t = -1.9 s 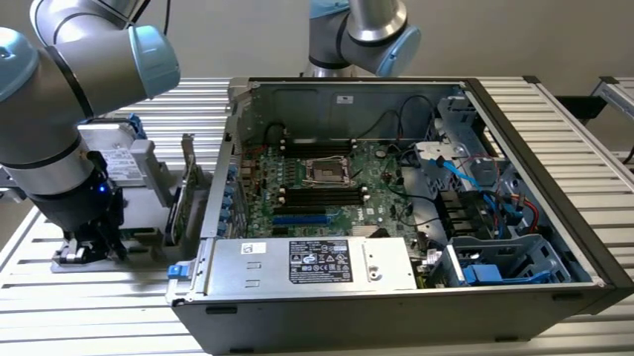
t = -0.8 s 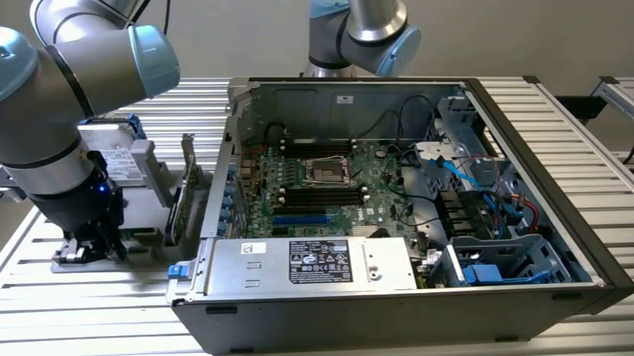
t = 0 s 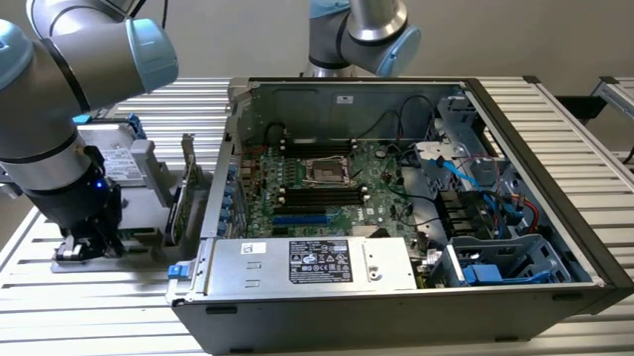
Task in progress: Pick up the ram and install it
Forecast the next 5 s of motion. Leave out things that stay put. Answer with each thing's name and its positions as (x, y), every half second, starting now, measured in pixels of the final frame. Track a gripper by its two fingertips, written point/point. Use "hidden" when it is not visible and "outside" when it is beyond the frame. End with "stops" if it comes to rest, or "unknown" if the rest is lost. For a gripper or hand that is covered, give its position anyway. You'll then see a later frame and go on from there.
green RAM stick: (106, 252) (104, 250) (102, 248) (100, 246) (98, 244) (92, 240) (88, 231) (90, 222) (98, 214) (107, 204) (114, 193)
gripper: (116, 251)/(115, 253) (114, 248)/(113, 251) (113, 246)/(111, 249) (111, 243)/(109, 246) (109, 241)/(108, 244) (105, 235)/(104, 238) (101, 227)/(99, 230) (104, 219)/(103, 222) (114, 211)/(113, 214) (123, 202)/(122, 205) (131, 193)/(130, 196)

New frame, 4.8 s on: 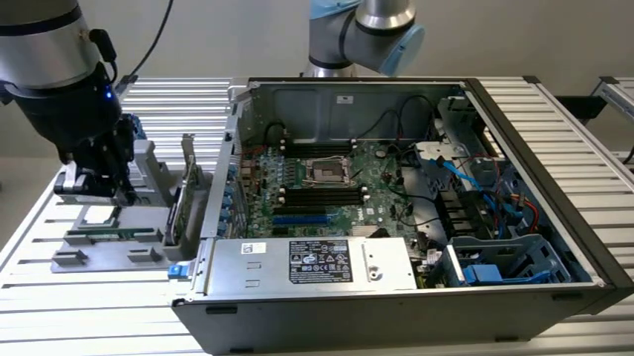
green RAM stick: (112, 198) (117, 187) (123, 176) (134, 168) (150, 164) (169, 162) (190, 161) (210, 159) (231, 157) (250, 154) (268, 150)
gripper: (128, 197)/(127, 200) (135, 186)/(134, 189) (141, 174)/(140, 176) (153, 165)/(152, 168) (169, 160)/(168, 163) (189, 160)/(188, 162) (208, 159)/(207, 162) (228, 157)/(227, 160) (247, 155)/(247, 158) (267, 152)/(266, 155) (285, 150)/(285, 152)

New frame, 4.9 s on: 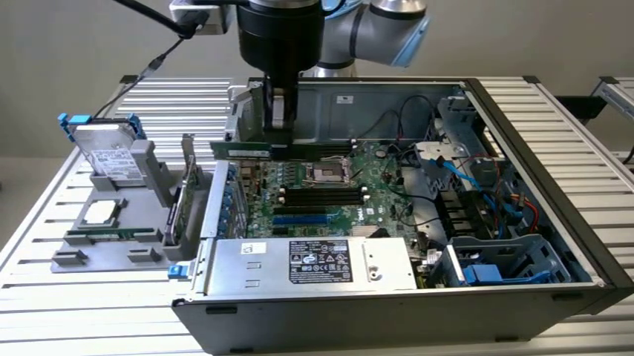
green RAM stick: (266, 151) (279, 146) (292, 141) (305, 136) (312, 132) (316, 128) (320, 126) (324, 124) (329, 123) stops
gripper: (282, 150)/(281, 153) (299, 147)/(299, 150) (311, 142)/(311, 144) (319, 136)/(320, 138) (326, 131)/(326, 133) (329, 127)/(329, 129) (331, 125)/(332, 127) (335, 124)/(336, 126) (340, 123)/(340, 126) stops

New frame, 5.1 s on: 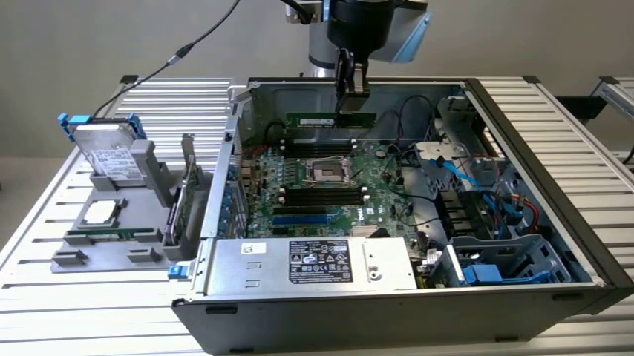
green RAM stick: (331, 121) (331, 121) (331, 122) (330, 125) (328, 130) (327, 136) (327, 144) (327, 149) (327, 154) (326, 158) (325, 163)
gripper: (342, 120)/(342, 122) (342, 120)/(342, 122) (342, 120)/(342, 122) (341, 124)/(341, 126) (339, 129)/(339, 131) (338, 135)/(338, 137) (338, 143)/(338, 145) (338, 149)/(338, 152) (337, 154)/(337, 156) (337, 158)/(337, 160) (336, 162)/(336, 164)

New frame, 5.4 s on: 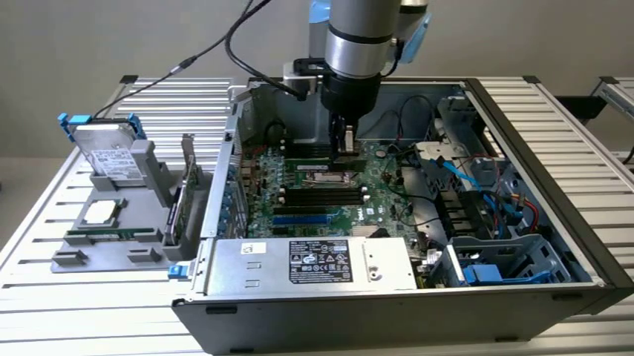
green RAM stick: (325, 166) (324, 170) (324, 173) (323, 177) (323, 180) (323, 182) (323, 182) stops
gripper: (336, 165)/(336, 167) (335, 169)/(335, 171) (335, 173)/(335, 175) (334, 176)/(334, 178) (333, 179)/(334, 181) (332, 180)/(333, 182) (332, 181)/(333, 183) (335, 182)/(336, 184) stops

